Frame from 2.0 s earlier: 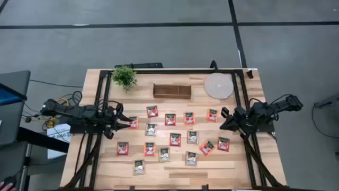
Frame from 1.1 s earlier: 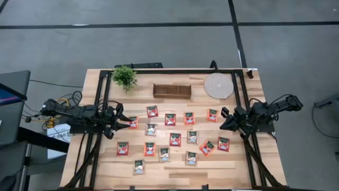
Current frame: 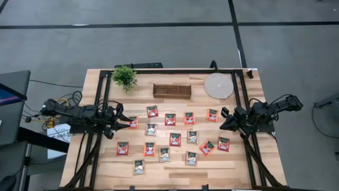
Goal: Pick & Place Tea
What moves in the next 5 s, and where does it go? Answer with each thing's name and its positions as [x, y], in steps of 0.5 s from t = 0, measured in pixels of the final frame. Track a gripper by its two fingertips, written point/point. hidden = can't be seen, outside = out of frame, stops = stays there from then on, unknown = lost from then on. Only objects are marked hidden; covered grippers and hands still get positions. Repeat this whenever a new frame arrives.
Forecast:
robot's right gripper: [220, 129]/[220, 129] [220, 129]/[220, 129] [219, 127]/[219, 127] [217, 123]/[217, 123] [218, 114]/[218, 114] [222, 113]/[222, 113] [219, 114]/[220, 111] [217, 111]/[219, 108] [216, 114]/[218, 110] [216, 114]/[218, 111] [215, 112]/[215, 111]

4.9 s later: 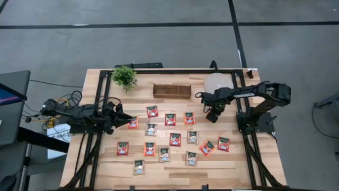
robot's right gripper: [216, 113]/[217, 112] [211, 107]/[211, 107] [195, 93]/[195, 93] [188, 83]/[188, 83] [187, 82]/[187, 82] [188, 84]/[188, 84] [188, 83]/[188, 83] [189, 85]/[189, 85] [189, 85]/[189, 85] [188, 87]/[188, 86] [189, 83]/[189, 80]

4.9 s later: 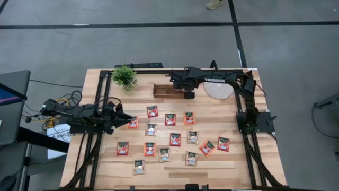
orange tea packet: [190, 118] [190, 118] [190, 118] [190, 118] [190, 118] [190, 118] [190, 118] [189, 117] hidden [184, 87] [184, 87]
robot's right gripper: [189, 84]/[189, 81] [195, 93]/[195, 89] [192, 115]/[192, 112] [190, 115]/[190, 112] [190, 114]/[190, 111] [192, 117]/[192, 114] [190, 115]/[190, 114] [192, 113]/[192, 113] [185, 97]/[185, 97] [187, 86]/[187, 86] [186, 87]/[186, 87]

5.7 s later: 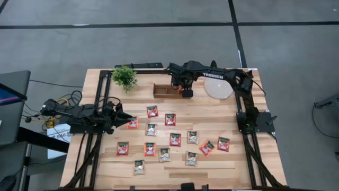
robot's right gripper: [186, 85]/[186, 85] [188, 88]/[188, 86] [203, 115]/[202, 112] [210, 136]/[211, 134] [213, 147]/[215, 142] [211, 145]/[213, 141] [210, 144]/[212, 140] [210, 146]/[213, 142] [210, 145]/[212, 142] stops

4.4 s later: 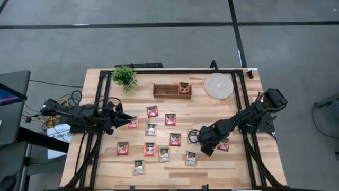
orange tea packet: [207, 147] [207, 147] hidden hidden hidden hidden [182, 87] [184, 85] [184, 85] [184, 87] [184, 88]
robot's right gripper: [211, 145]/[211, 144] [211, 144]/[211, 144] [213, 144]/[213, 144] [211, 138]/[211, 138] [199, 110]/[199, 110] [192, 87]/[192, 87] [183, 82]/[183, 82] [186, 80]/[186, 80] [185, 81]/[185, 81] [186, 85]/[186, 85] [186, 85]/[186, 85]

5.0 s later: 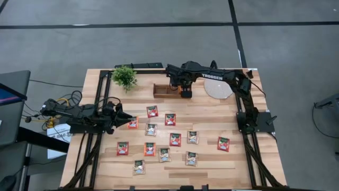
robot's right gripper: [186, 85]/[186, 85] [185, 85]/[185, 84] [190, 91]/[190, 89] [195, 108]/[196, 106] [220, 131]/[220, 129] [226, 141]/[227, 137] [227, 142]/[228, 138] [212, 148]/[213, 144] [198, 142]/[199, 139] [194, 141]/[195, 138] [194, 141]/[195, 138]

